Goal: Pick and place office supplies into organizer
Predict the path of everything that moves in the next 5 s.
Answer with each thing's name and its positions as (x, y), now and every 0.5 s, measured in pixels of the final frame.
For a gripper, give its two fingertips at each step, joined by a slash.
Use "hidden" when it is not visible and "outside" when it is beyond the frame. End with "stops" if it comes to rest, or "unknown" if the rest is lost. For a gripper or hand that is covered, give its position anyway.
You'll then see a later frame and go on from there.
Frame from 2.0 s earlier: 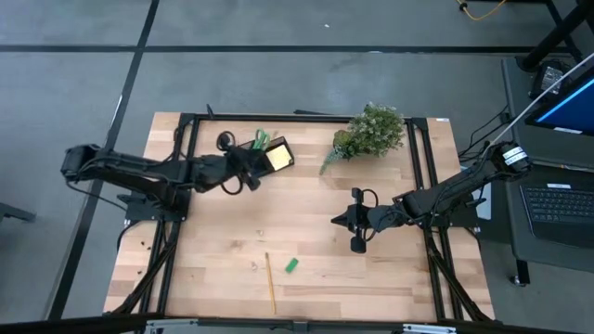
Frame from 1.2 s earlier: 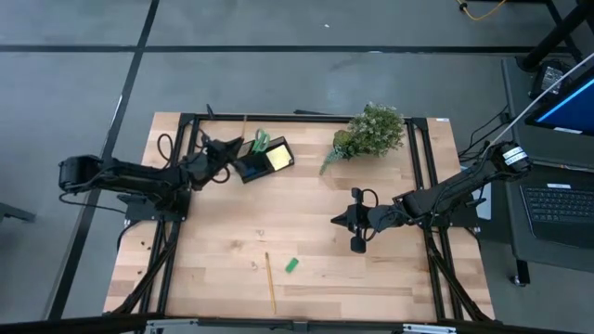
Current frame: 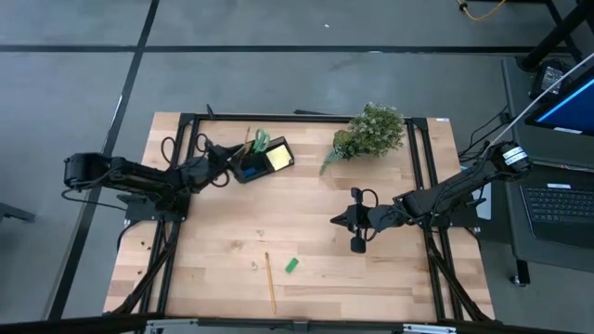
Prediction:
robot's left gripper: (245, 146)/(247, 148) (265, 166)/(266, 170) (265, 197)/(265, 197) (258, 226)/(258, 226) (264, 256)/(264, 257) (268, 270)/(267, 270) (272, 265)/(268, 268) (272, 267)/(267, 270) (270, 269)/(265, 271) stops

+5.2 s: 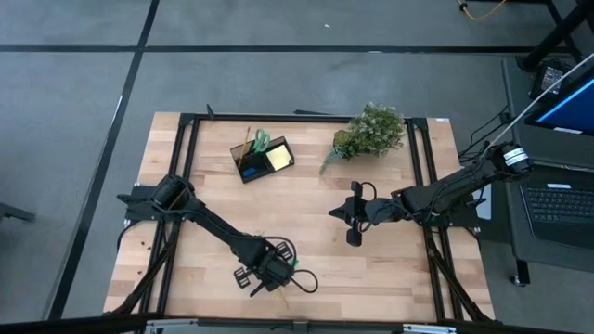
yellow pencil: (274, 281) (275, 277) (272, 266) hidden hidden hidden hidden hidden hidden hidden hidden
robot's left gripper: (268, 271)/(267, 271) (268, 267)/(267, 268) (271, 261)/(270, 262) (269, 235)/(268, 236) (267, 217)/(266, 218) (269, 209)/(268, 210) stops
robot's right gripper: (329, 214)/(329, 213) (329, 214)/(329, 213) (328, 214)/(328, 213) (319, 217)/(319, 216) (305, 232)/(305, 231) (301, 246)/(300, 245) (297, 236)/(297, 231) (294, 224)/(294, 216) (294, 225)/(294, 217) (294, 222)/(295, 214) (297, 217)/(297, 216)

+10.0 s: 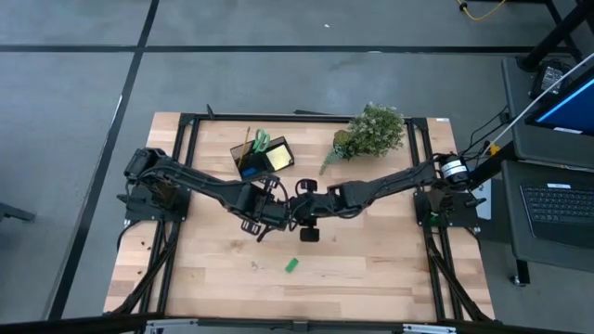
robot's left gripper: (269, 200)/(269, 200) (268, 200)/(268, 200) (270, 195)/(270, 195) (278, 190)/(278, 190) (286, 183)/(286, 184) (282, 185)/(281, 190) (278, 178)/(277, 182) (276, 182)/(274, 186) (274, 185)/(273, 189) (273, 188)/(273, 189) (274, 183)/(274, 184)
robot's right gripper: (292, 216)/(293, 208) (300, 208)/(301, 200) (314, 199)/(315, 197) (325, 204)/(326, 202) (317, 205)/(318, 202) (314, 208)/(315, 206) stops

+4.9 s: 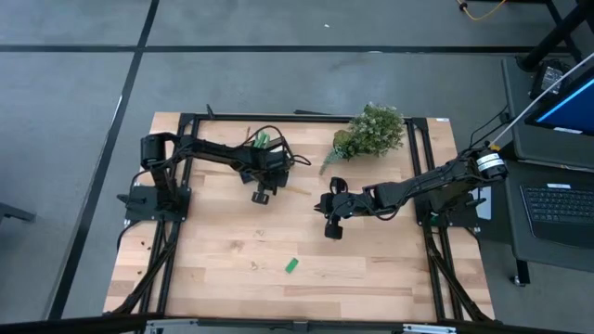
yellow pencil: (286, 187) (286, 189) (286, 192) (286, 194) (286, 195) (286, 195) (287, 195) (291, 187) (296, 170) (294, 150) (291, 145)
robot's left gripper: (274, 185)/(274, 185) (274, 185)/(274, 185) (272, 190)/(272, 190) (274, 191)/(274, 192) (274, 193)/(274, 193) (273, 192)/(273, 193) (272, 187)/(271, 191) (271, 173)/(270, 178) (263, 163)/(263, 168) (260, 157)/(260, 161) (264, 161)/(264, 165)
robot's right gripper: (315, 210)/(315, 208) (309, 209)/(310, 207) (296, 213)/(296, 207) (296, 205)/(297, 194) (295, 202)/(297, 191) (298, 197)/(298, 196) (301, 198)/(301, 197) (300, 192)/(300, 191) (301, 177)/(302, 176) (310, 155)/(311, 154) (304, 152)/(304, 151)

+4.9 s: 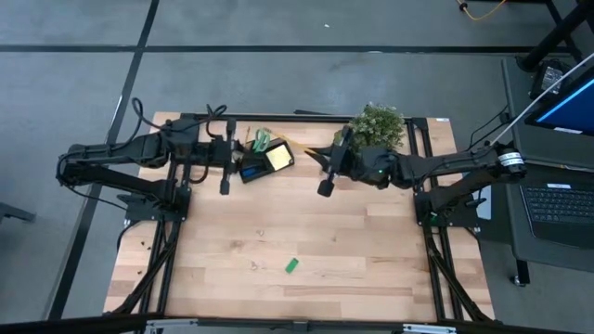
yellow pencil: (291, 141) (291, 159) (287, 170) (274, 171) (275, 173) (275, 173) (275, 173) (275, 160) (269, 148) (252, 141) (241, 139)
robot's left gripper: (264, 158)/(264, 162) (269, 163)/(268, 165) (266, 163)/(266, 166) (272, 165)/(270, 177) (268, 164)/(266, 175) (265, 167)/(263, 177) (266, 167)/(266, 169) (268, 164)/(268, 165) (268, 140)/(268, 141) (254, 131)/(255, 132) (247, 132)/(248, 133)
robot's right gripper: (305, 151)/(306, 150) (303, 164)/(303, 163) (301, 176)/(301, 175) (290, 178)/(290, 177) (288, 179)/(289, 178) (288, 179)/(289, 178) (288, 179)/(289, 178) (290, 183)/(294, 170) (304, 181)/(309, 169) (309, 181)/(309, 180) (311, 183)/(311, 182)

